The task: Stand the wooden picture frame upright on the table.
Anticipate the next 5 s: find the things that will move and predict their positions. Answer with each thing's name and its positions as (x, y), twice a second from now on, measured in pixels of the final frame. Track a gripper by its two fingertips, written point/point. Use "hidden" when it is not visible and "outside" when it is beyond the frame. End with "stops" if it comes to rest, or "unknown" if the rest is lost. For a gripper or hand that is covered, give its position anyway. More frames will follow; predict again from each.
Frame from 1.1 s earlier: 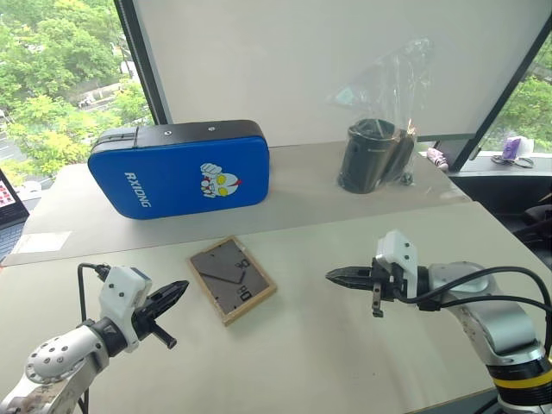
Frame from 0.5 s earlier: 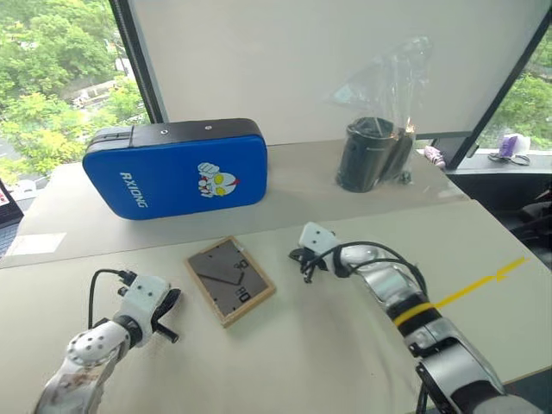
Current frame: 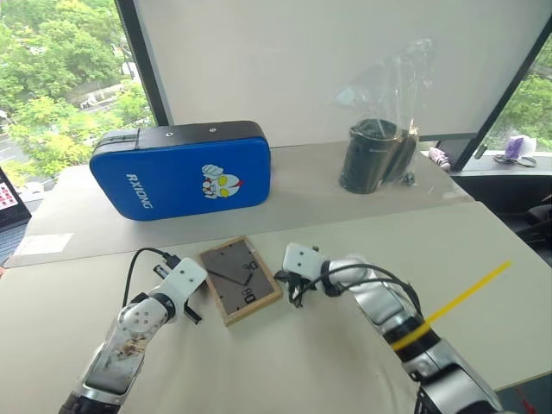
wooden picture frame: (241, 280) (255, 282) (262, 279) (262, 279) (261, 281) (256, 290) (254, 293) (253, 294) (252, 296) (251, 292) (248, 283)
left gripper: (201, 278)/(204, 281) (221, 286)/(224, 289) (229, 295)/(231, 298) (215, 292)/(218, 307) (231, 267)/(225, 295) (250, 283)/(241, 306) (251, 294)/(243, 309) (250, 296)/(242, 311) (250, 298)/(242, 313) (249, 293)/(242, 310) (244, 282)/(240, 302)
right gripper: (274, 274)/(274, 278) (284, 297)/(284, 300) (293, 283)/(294, 286) (307, 278)/(308, 281) (300, 273)/(301, 276) (287, 274)/(288, 278) (274, 259)/(270, 271) (242, 257)/(231, 283) (245, 262)/(237, 281) (275, 249)/(273, 269) (313, 250)/(317, 287)

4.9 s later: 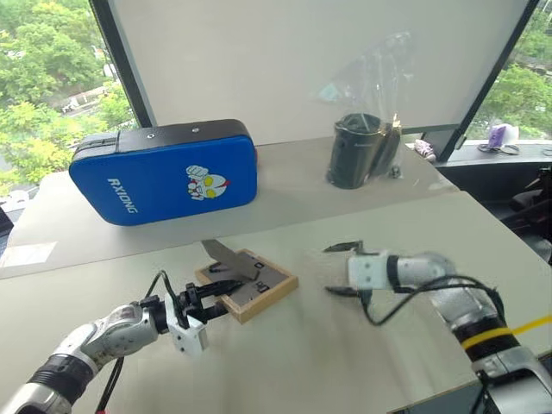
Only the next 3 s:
wooden picture frame: (247, 284) (253, 279) (253, 278) (266, 266) (281, 260) (283, 253) (278, 249)
left gripper: (243, 283)/(239, 303) (248, 276)/(243, 298) (248, 275)/(243, 297) (230, 251)/(242, 290) (216, 255)/(236, 285) (210, 256)/(235, 284) (210, 257)/(235, 285)
right gripper: (323, 251)/(324, 288) (273, 245)/(285, 285) (279, 259)/(287, 280) (292, 251)/(297, 271) (309, 245)/(310, 264) (317, 242)/(316, 259) (326, 242)/(324, 258)

